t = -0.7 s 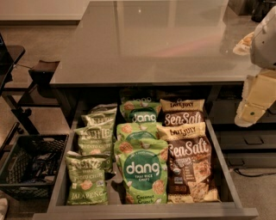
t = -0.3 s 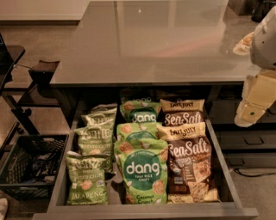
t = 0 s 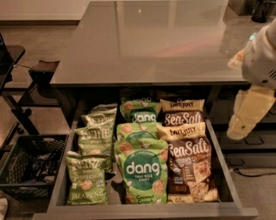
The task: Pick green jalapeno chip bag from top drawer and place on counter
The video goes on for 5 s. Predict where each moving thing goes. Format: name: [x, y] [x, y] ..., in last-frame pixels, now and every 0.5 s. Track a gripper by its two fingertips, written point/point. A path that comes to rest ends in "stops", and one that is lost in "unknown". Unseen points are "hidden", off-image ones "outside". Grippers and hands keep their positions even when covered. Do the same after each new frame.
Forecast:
robot gripper: [233, 137]/[229, 65] [214, 164]/[210, 95] [200, 177]/[197, 106] [177, 186]/[174, 109] [131, 199]/[127, 108] [119, 201]/[119, 112] [110, 199]/[113, 117] [104, 196]/[106, 122] [97, 192]/[100, 128] [97, 195]/[99, 133] [97, 195]/[96, 137]

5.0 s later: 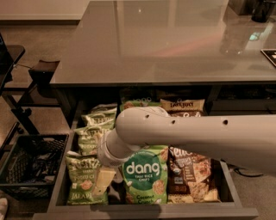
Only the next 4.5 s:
green jalapeno chip bag: [87, 180] [87, 180] [87, 180] [87, 180] [88, 180] [88, 180] [90, 180] [96, 169] [110, 154] [122, 145]
robot gripper: [97, 195]/[96, 137] [89, 194]/[89, 139] [85, 194]/[84, 143] [83, 192]/[82, 147] [83, 186]/[82, 153] [82, 182]/[82, 159] [83, 182]/[83, 159] [89, 167]/[91, 152] [105, 152]/[108, 137] [118, 140]/[122, 126]

